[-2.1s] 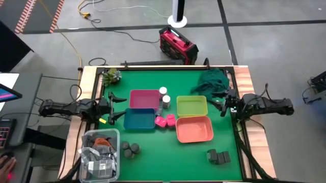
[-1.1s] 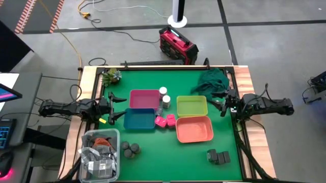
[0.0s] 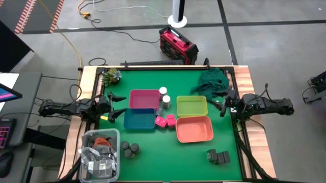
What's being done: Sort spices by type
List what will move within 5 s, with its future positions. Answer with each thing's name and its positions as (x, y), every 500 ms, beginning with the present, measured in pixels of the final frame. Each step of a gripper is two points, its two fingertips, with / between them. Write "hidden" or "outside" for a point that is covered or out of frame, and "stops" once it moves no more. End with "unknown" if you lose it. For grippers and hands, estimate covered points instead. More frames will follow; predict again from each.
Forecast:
robot's left gripper: (126, 98)/(128, 108) (124, 92)/(127, 104) (133, 97)/(135, 109) (142, 91)/(145, 103) (153, 88)/(154, 99) (165, 85)/(165, 95) (165, 82)/(164, 91) (165, 87)/(162, 96) (166, 90)/(162, 98) (165, 91)/(163, 96) (167, 83)/(166, 89)
robot's right gripper: (208, 100)/(211, 91) (211, 92)/(216, 83) (212, 89)/(215, 83) (201, 95)/(204, 90) (190, 109)/(194, 100) (187, 117)/(191, 108) (186, 119)/(190, 111) (186, 119)/(190, 110) (186, 119)/(190, 110) (186, 119)/(190, 110) (185, 117)/(190, 108)

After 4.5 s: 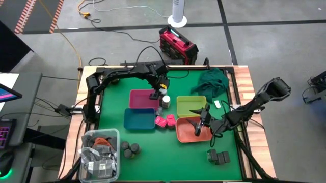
white-capped spice jar: (162, 93) (158, 94) (153, 95) (149, 96) (144, 97) (140, 98) (136, 99) stops
robot's left gripper: (165, 91)/(163, 96) (167, 83)/(166, 89) (162, 79)/(162, 86) (149, 91)/(149, 98) (137, 92)/(139, 98) (139, 94)/(141, 99) (137, 94)/(139, 100) (139, 88)/(142, 96) (155, 91)/(156, 101) (165, 94)/(165, 104) (168, 95)/(167, 104)
robot's right gripper: (186, 119)/(190, 110) (185, 117)/(190, 108) (185, 114)/(190, 106) (188, 109)/(192, 100) (186, 111)/(191, 102) (185, 113)/(190, 105) stops

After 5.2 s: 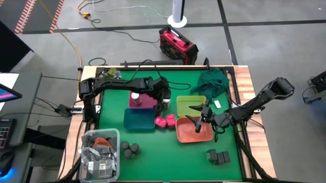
white-capped spice jar: (166, 102) (166, 103) (161, 97) (152, 93) (149, 94) stops
robot's left gripper: (168, 96)/(167, 106) (168, 101)/(167, 107) (167, 94)/(167, 100) (152, 91)/(153, 97) (149, 91)/(151, 96) (151, 86)/(154, 97) (156, 99)/(156, 111) (162, 115)/(160, 126) (163, 118)/(160, 128) stops

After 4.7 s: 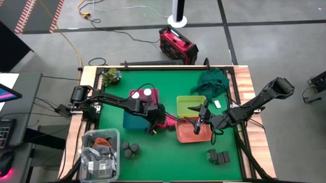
pink-lidded spice container: (161, 124) (161, 121) (162, 115) (164, 108) (164, 110) (165, 111) (166, 111) (167, 109) (180, 102) (191, 98) (192, 101)
robot's left gripper: (163, 120)/(160, 127) (163, 116)/(161, 124) (162, 106)/(161, 114) (164, 103)/(164, 111) (166, 106)/(165, 114) (167, 106)/(165, 114) (167, 106)/(165, 114) (166, 103)/(165, 115) (161, 101)/(161, 112) (164, 99)/(166, 110) (161, 100)/(164, 110)
robot's right gripper: (184, 117)/(188, 108) (184, 119)/(187, 109) (181, 118)/(184, 108) (173, 115)/(175, 104) (168, 115)/(170, 104) (165, 115)/(167, 104) (165, 114)/(167, 105) (166, 114)/(167, 105) (178, 105)/(181, 97) (188, 99)/(194, 94) (189, 101)/(196, 97)

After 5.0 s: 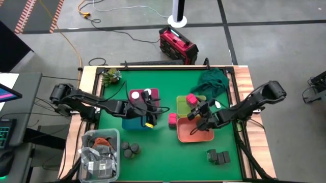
pink-lidded spice container: (192, 101) (190, 102) (187, 106) (187, 108) (187, 108) (187, 108) hidden (187, 108) stops
pink-lidded spice container: (173, 120) (173, 120) (173, 120) (173, 120) (173, 120) (173, 120) (173, 120) (173, 120) (173, 120) (172, 118) (177, 114)
robot's left gripper: (161, 100)/(164, 110) (160, 98)/(163, 109) (160, 99)/(163, 109) (160, 99)/(162, 109) (157, 103)/(159, 113) (152, 105)/(154, 115) (145, 101)/(149, 111) (140, 98)/(144, 108) (137, 96)/(141, 106) stops
robot's right gripper: (189, 101)/(196, 97) (186, 102)/(194, 98) (183, 106)/(190, 100) (181, 105)/(188, 97) (170, 121)/(171, 110) (171, 124)/(170, 111) (173, 124)/(172, 111) (172, 124)/(171, 111) (173, 126)/(172, 113) (172, 124)/(170, 114) (175, 111)/(175, 100)

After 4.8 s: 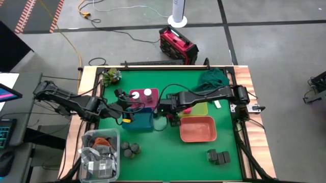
pink-lidded spice container: (172, 116) (184, 110) (197, 105) stops
robot's left gripper: (136, 96)/(141, 105) (135, 95)/(140, 105) (135, 95)/(139, 105) (135, 95)/(139, 105) (135, 95)/(140, 105) (136, 100)/(141, 109) (136, 106)/(140, 115) (134, 107)/(137, 116) stops
robot's right gripper: (170, 118)/(169, 107) (184, 103)/(185, 92) (195, 106)/(197, 95) (195, 110)/(197, 99) (196, 107)/(198, 95) (175, 113)/(174, 99) (161, 116)/(157, 104) (158, 115)/(153, 105) (158, 116)/(154, 108) (161, 115)/(158, 110) (165, 120)/(163, 115)

